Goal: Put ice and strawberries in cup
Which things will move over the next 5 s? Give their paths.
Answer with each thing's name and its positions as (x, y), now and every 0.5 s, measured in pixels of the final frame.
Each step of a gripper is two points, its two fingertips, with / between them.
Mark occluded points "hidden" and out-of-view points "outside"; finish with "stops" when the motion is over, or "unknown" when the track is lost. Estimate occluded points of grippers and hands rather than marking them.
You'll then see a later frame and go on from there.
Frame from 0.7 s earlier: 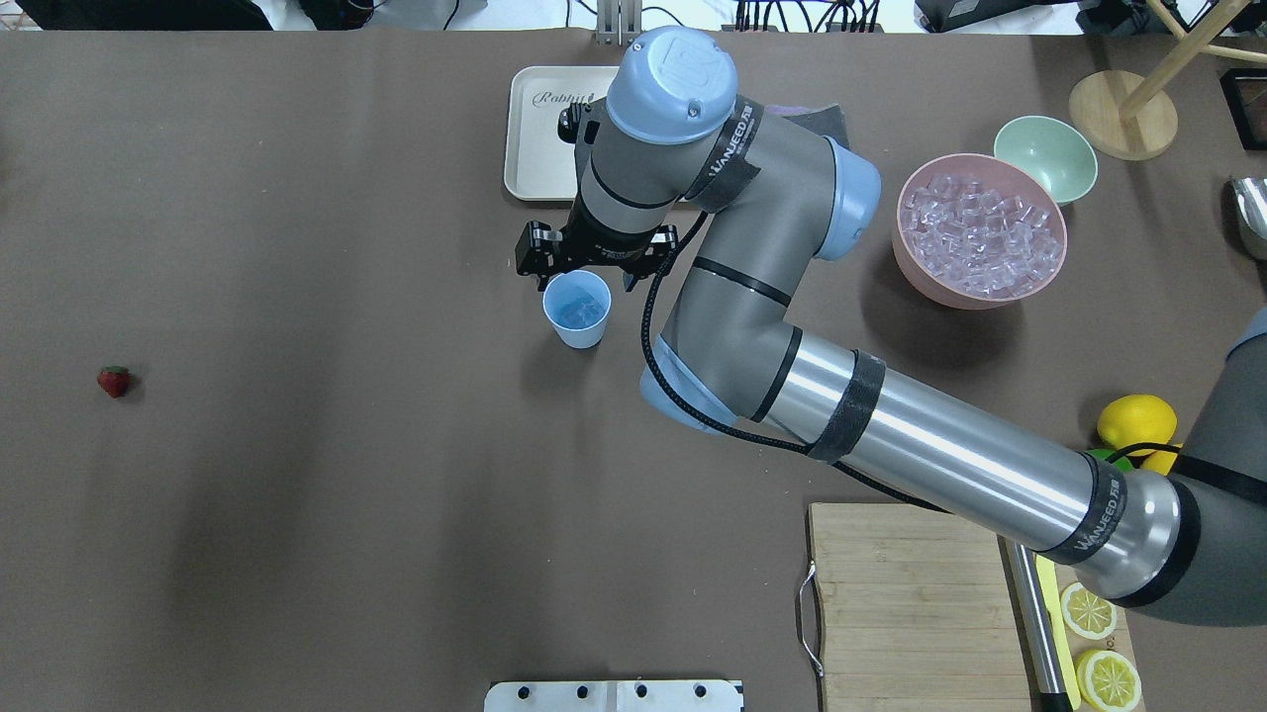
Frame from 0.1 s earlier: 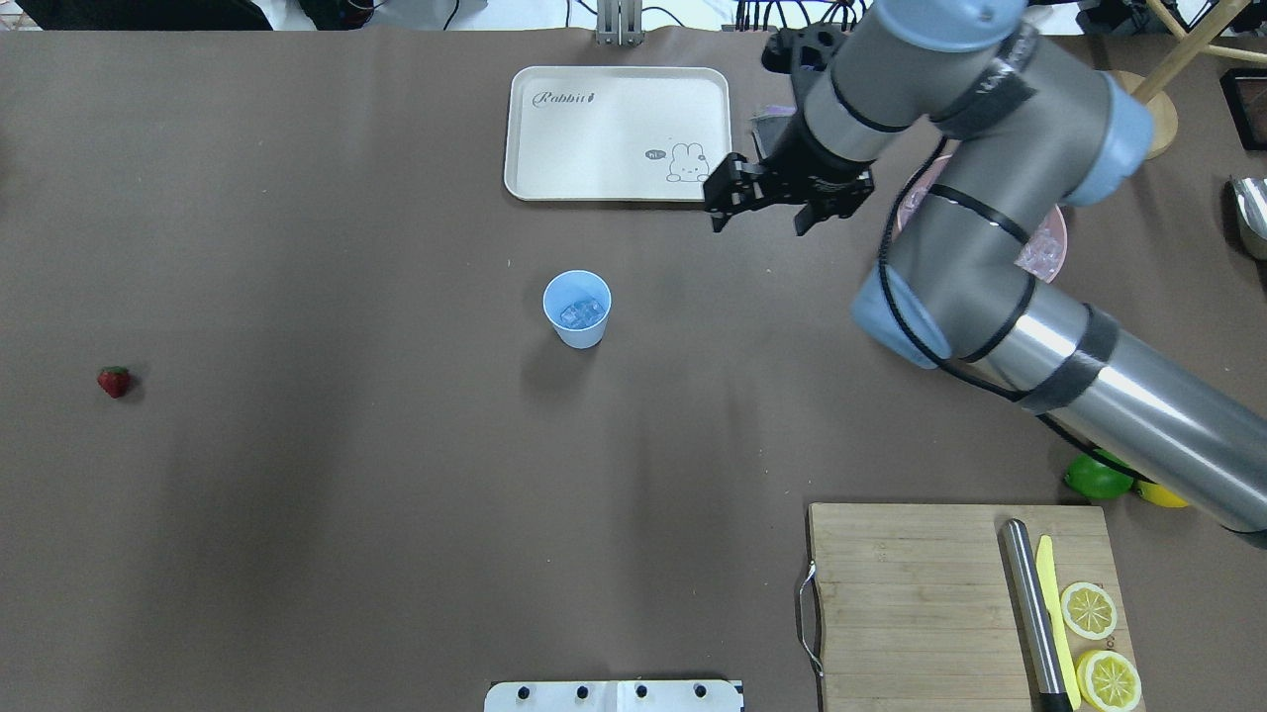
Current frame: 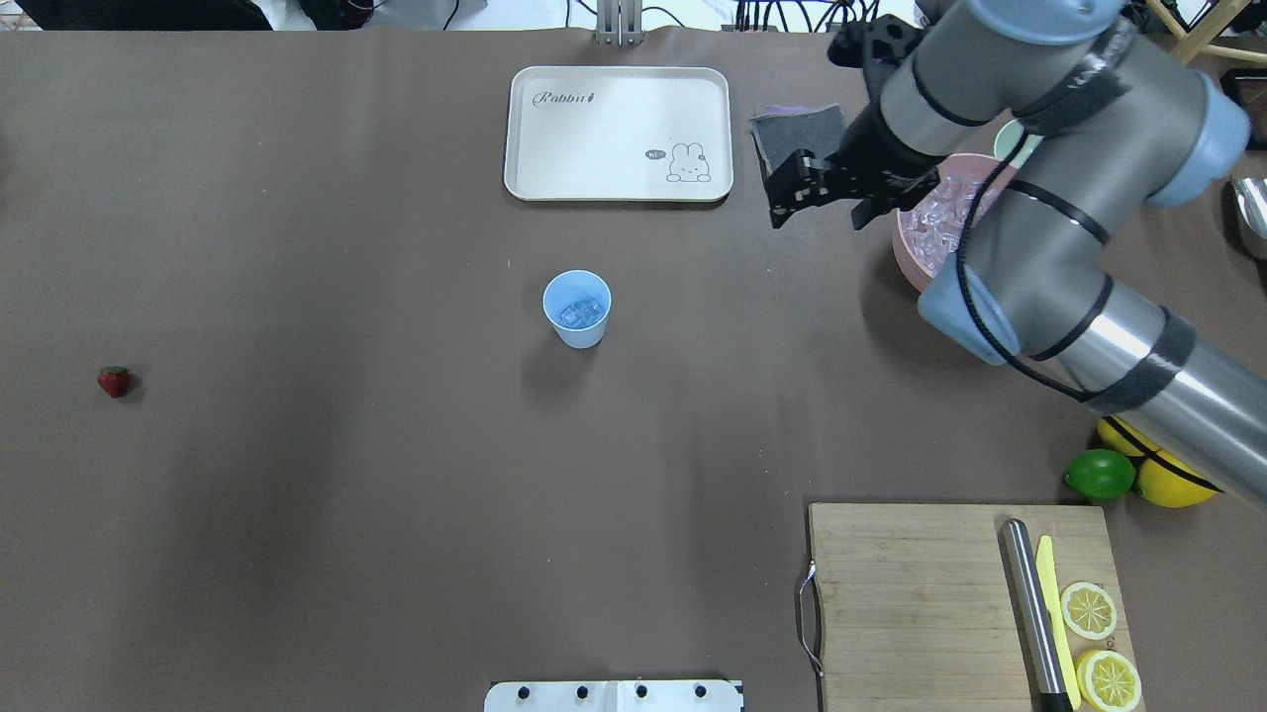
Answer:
red strawberry: (115, 382) (115, 382) (115, 382) (115, 382) (115, 382) (115, 382) (117, 380) (80, 315) (259, 286) (454, 260) (544, 289)
left gripper: outside outside (84, 321)/(84, 310) (107, 347)/(107, 336) (129, 373)/(129, 362) (131, 380)/(131, 368) (122, 378)/(123, 366) (82, 315)/(89, 303) (259, 285)/(268, 273) (452, 258)/(462, 247) (545, 279)/(557, 267)
right gripper: (776, 225)/(857, 225) (865, 220)/(944, 217) (928, 216)/(1005, 212) (932, 218)/(1010, 214) (935, 219)/(1014, 215) (936, 220)/(1016, 216) (938, 221)/(1019, 217) (933, 218)/(1012, 214) (939, 220)/(1018, 216) stops

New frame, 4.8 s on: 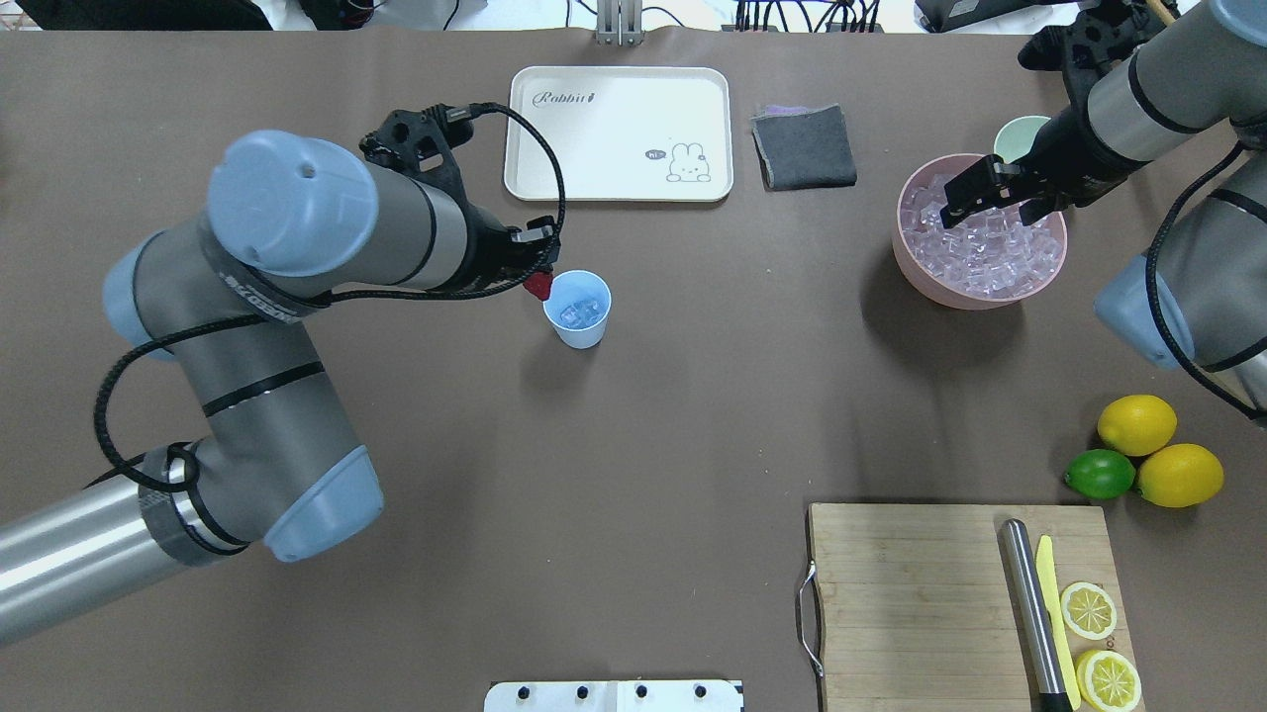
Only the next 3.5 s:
red strawberry: (538, 285) (552, 296) (566, 308) stops
left gripper: (536, 281)/(548, 269) (560, 276)/(570, 263) (583, 272)/(592, 257) (561, 242)/(568, 228) (367, 167)/(368, 149) (178, 121)/(176, 101) outside outside
right gripper: (946, 223)/(1026, 220) (946, 223)/(1026, 220) (946, 223)/(1026, 220) (971, 218)/(1049, 213) (1049, 212)/(1126, 202) outside outside outside

